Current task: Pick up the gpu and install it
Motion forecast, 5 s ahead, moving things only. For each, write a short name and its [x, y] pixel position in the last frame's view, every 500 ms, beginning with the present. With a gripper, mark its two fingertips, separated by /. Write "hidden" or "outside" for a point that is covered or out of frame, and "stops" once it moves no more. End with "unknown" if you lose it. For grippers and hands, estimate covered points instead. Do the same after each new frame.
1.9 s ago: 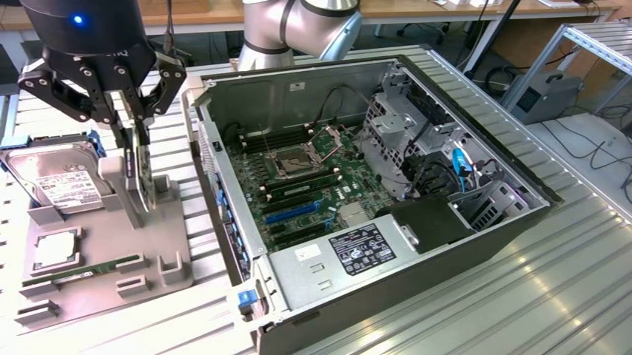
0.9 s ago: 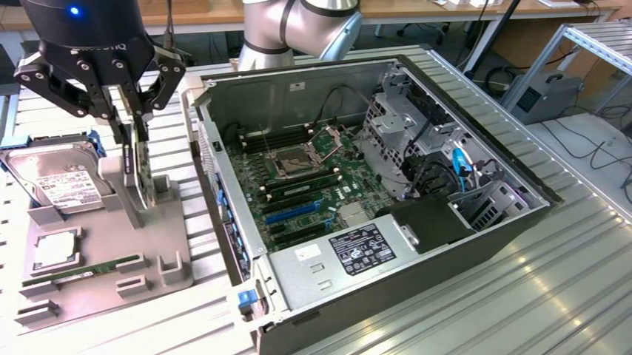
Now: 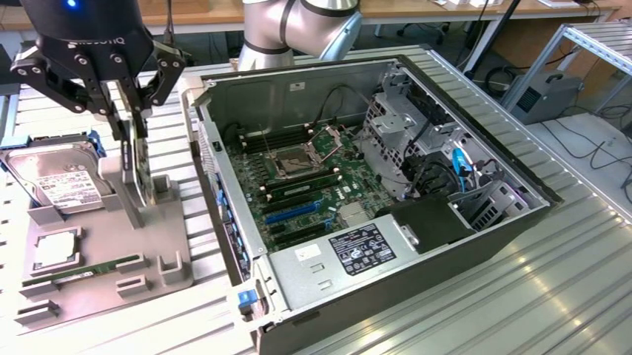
graphics card: [134, 153] [134, 151] [133, 150] [132, 147] [132, 145] [131, 143] [130, 140] [129, 138] stops
gripper: [142, 133]/[124, 135] [141, 131]/[124, 133] [140, 129]/[123, 131] [140, 127]/[122, 129] [139, 124]/[121, 126] [138, 122]/[120, 124] [138, 120]/[120, 122] [137, 117]/[118, 119] [136, 115]/[117, 117] stops

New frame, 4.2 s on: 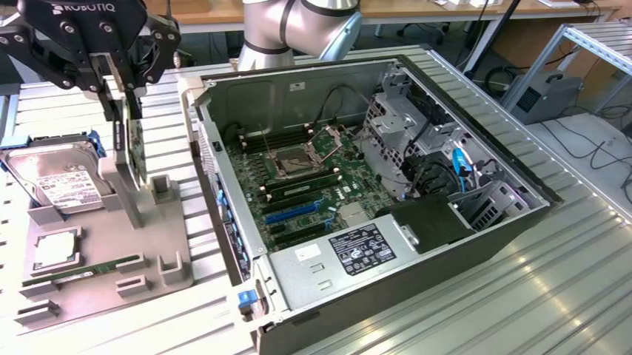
graphics card: [128, 135] [130, 135] [131, 135] [132, 135] [134, 135] [137, 135] [141, 135] [144, 135] [148, 135] [150, 135] [153, 134]
gripper: [136, 114]/[117, 116] [135, 113]/[117, 115] [136, 113]/[117, 115] [138, 113]/[120, 115] [142, 114]/[123, 116] [145, 114]/[126, 116] [148, 114]/[129, 116] [151, 114]/[133, 116] [155, 114]/[137, 116] [157, 114]/[139, 116] [160, 113]/[142, 115]

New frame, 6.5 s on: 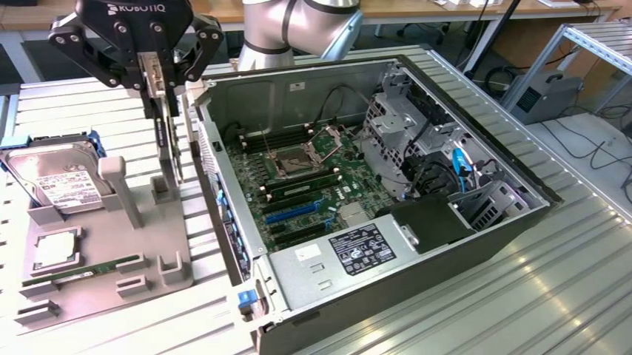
graphics card: [164, 132] [167, 131] [171, 130] [176, 129] [182, 128] [186, 128] [189, 127] [194, 126] [197, 126] [201, 125] [205, 125]
gripper: [172, 111]/[155, 113] [176, 111]/[158, 113] [179, 110]/[162, 112] [183, 110]/[166, 111] [188, 109]/[171, 111] [192, 108]/[175, 110] [195, 108]/[179, 109] [200, 107]/[183, 109] [203, 106]/[187, 108] [206, 106]/[190, 108] [209, 106]/[193, 107]

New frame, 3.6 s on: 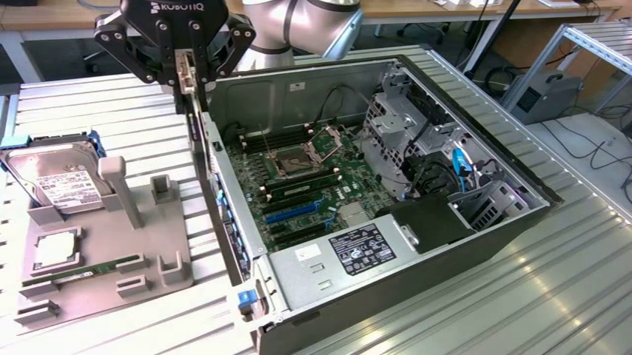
graphics card: [195, 126] [198, 126] [202, 125] [205, 125] [209, 124] [212, 123] [214, 123] [217, 124] [218, 124] [221, 125] [225, 126]
gripper: [201, 107]/[184, 109] [204, 106]/[187, 108] [207, 106]/[190, 108] [210, 105]/[194, 107] [213, 105]/[197, 107] [216, 105]/[200, 106] [218, 105]/[202, 106] [220, 105]/[205, 107] [223, 105]/[207, 107] [225, 106]/[209, 108] [228, 107]/[212, 109]

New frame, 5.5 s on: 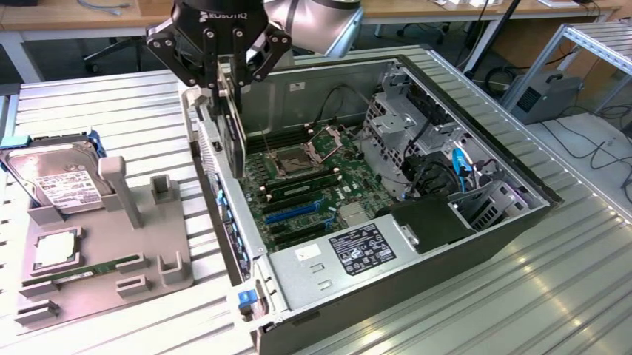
graphics card: [231, 127] [237, 128] [243, 128] [249, 128] [255, 128] [261, 128] [267, 127] [274, 127] [282, 127] [290, 125] [296, 125]
gripper: [234, 108]/[218, 110] [239, 109]/[224, 111] [243, 109]/[228, 111] [250, 109]/[236, 111] [256, 109]/[241, 111] [261, 109]/[247, 110] [267, 108]/[253, 110] [275, 108]/[261, 109] [282, 107]/[269, 109] [289, 107]/[275, 108] [296, 106]/[283, 108]

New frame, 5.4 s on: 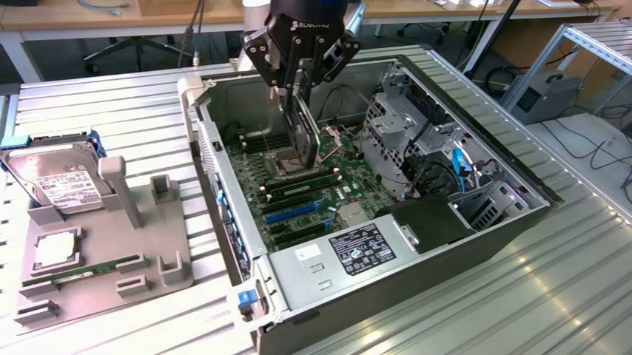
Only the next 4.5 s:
graphics card: [301, 124] [320, 123] [341, 122] [357, 120] [366, 119] stops
gripper: [300, 106]/[288, 107] [306, 106]/[293, 107] [335, 105]/[324, 106] [371, 104]/[360, 105] [367, 104]/[356, 105] stops

